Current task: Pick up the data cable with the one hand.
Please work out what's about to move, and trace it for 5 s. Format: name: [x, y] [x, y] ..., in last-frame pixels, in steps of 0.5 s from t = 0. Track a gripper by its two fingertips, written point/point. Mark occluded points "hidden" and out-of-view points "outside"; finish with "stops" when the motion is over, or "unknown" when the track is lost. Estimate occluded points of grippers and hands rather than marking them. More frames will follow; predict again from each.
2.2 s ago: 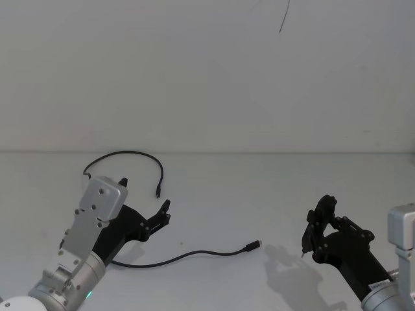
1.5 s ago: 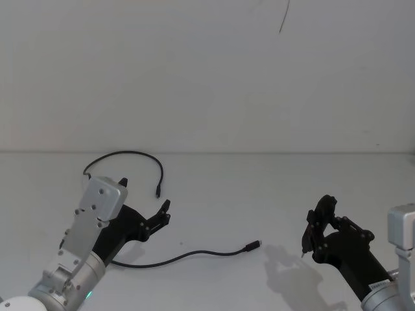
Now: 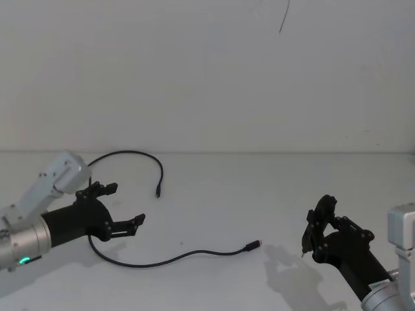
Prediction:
left gripper: [116, 186]/[143, 216] [130, 194]/[156, 225] [144, 201]/[168, 233] [158, 209]/[180, 241] [167, 214]/[188, 246] [176, 219]/[196, 251] [181, 224]/[201, 253] [184, 229]/[204, 255] [189, 235]/[200, 248] [190, 240]/[193, 244] [191, 240]/[194, 244]

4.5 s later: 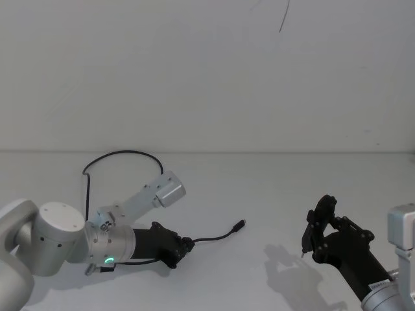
black data cable: [144, 212] [144, 212] [140, 207] [134, 204] stops
black test pen: [318, 224] [318, 221] [317, 208] [307, 197] [293, 187] [279, 177] [268, 170] [264, 168] [263, 169] stops
left gripper: [190, 240]/[193, 244] [191, 240]/[194, 244] [180, 231]/[183, 235] [167, 224]/[169, 229] [162, 223]/[163, 228] stops
right gripper: [311, 213]/[327, 216] [311, 211]/[328, 214] [310, 197]/[326, 202] [302, 186]/[317, 192] [288, 176]/[303, 181] [275, 166]/[289, 172] [264, 158]/[278, 164] [259, 157]/[274, 162] [259, 158]/[273, 163] stops

